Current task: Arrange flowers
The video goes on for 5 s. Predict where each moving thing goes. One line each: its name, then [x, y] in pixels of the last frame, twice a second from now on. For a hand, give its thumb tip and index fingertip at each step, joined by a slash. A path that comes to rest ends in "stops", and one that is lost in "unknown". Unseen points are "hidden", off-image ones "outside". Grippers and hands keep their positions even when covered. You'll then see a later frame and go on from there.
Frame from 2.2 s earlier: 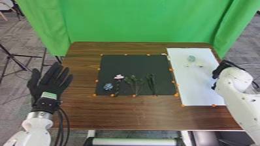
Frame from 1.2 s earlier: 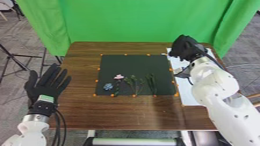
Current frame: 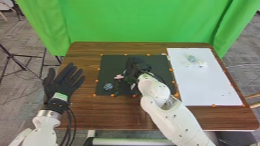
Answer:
small white flower: [187, 65] [187, 65] [187, 65] hidden [187, 65] [187, 65] [187, 65] [181, 65] [152, 64] [139, 72] [139, 74]
left hand: [52, 69]/[72, 63] [51, 68]/[71, 63] [50, 68]/[70, 63] [45, 69]/[66, 63] [41, 70]/[62, 64] [43, 70]/[64, 64] [44, 70]/[65, 64] [44, 70]/[66, 64] [45, 70]/[66, 64] stops
right hand: [129, 75]/[126, 72] [129, 77]/[126, 74] [134, 74]/[132, 68] [162, 60]/[164, 49] [196, 66]/[198, 56] [192, 68]/[193, 60] [188, 70]/[189, 64] [181, 70]/[182, 64] [154, 66]/[154, 61] [140, 73]/[140, 68] [140, 75]/[139, 71]

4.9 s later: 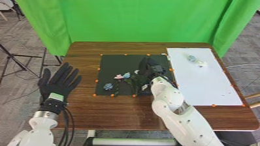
small white flower: [139, 73] [141, 79] stops
large white flower: [201, 64] [201, 64] [201, 64] [201, 64] [201, 64] [201, 64] [197, 64] [176, 63] [155, 62] [152, 70] [152, 72]
left hand: [46, 69]/[67, 63] [46, 70]/[67, 64] [46, 71]/[67, 65] [44, 72]/[64, 66] [41, 74]/[62, 67] [41, 75]/[61, 68] [42, 75]/[61, 68] [42, 73]/[61, 66] [43, 71]/[61, 64] [42, 72]/[61, 66] [39, 73]/[59, 66]
right hand: [140, 74]/[139, 70] [141, 79]/[138, 75] [141, 74]/[138, 68] [171, 68]/[172, 60] [201, 61]/[207, 52] [200, 65]/[203, 58] [196, 68]/[195, 63] [176, 66]/[175, 61] [157, 64]/[155, 58] [154, 72]/[152, 66] [154, 74]/[152, 68]

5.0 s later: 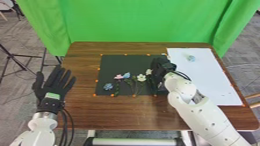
round pale teal flower: [191, 58] [191, 58] [191, 58] [191, 58] [191, 58] hidden hidden [160, 84] [160, 84] [161, 88] [161, 91]
left hand: [39, 73]/[59, 66] [35, 73]/[54, 66] [37, 72]/[56, 65] [41, 70]/[60, 64] [41, 69]/[60, 62] [36, 68]/[56, 61] [39, 65]/[57, 58] [42, 63]/[60, 57] [43, 65]/[61, 59] [41, 67]/[60, 61] [40, 68]/[60, 63]
right hand: [154, 74]/[152, 68] [154, 74]/[151, 66] [170, 58]/[171, 50] [188, 57]/[189, 49] [189, 66]/[188, 60] [187, 64]/[185, 60] [173, 72]/[171, 68] [161, 82]/[159, 77] [160, 86]/[157, 81] [160, 85]/[156, 80] [160, 81]/[160, 77]

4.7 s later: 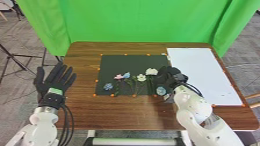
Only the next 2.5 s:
right hand: [159, 84]/[155, 80] [160, 79]/[163, 75] [157, 91]/[163, 84] [155, 89]/[162, 83] [161, 80]/[167, 76] [168, 70]/[175, 69]

